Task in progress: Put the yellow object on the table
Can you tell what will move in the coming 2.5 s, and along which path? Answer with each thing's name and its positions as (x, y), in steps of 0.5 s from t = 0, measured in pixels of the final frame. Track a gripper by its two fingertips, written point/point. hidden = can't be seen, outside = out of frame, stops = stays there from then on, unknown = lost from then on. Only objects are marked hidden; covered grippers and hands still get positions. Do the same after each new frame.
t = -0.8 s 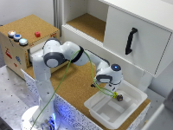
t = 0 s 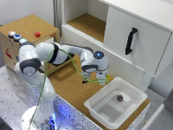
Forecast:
yellow block: (107, 78) (101, 79) (95, 79) (92, 80) (94, 80) (94, 80)
gripper: (106, 78)/(106, 75) (97, 70)/(96, 67) (94, 72)/(92, 69) (95, 79)/(92, 77) (97, 77)/(92, 73) (103, 74)/(97, 68)

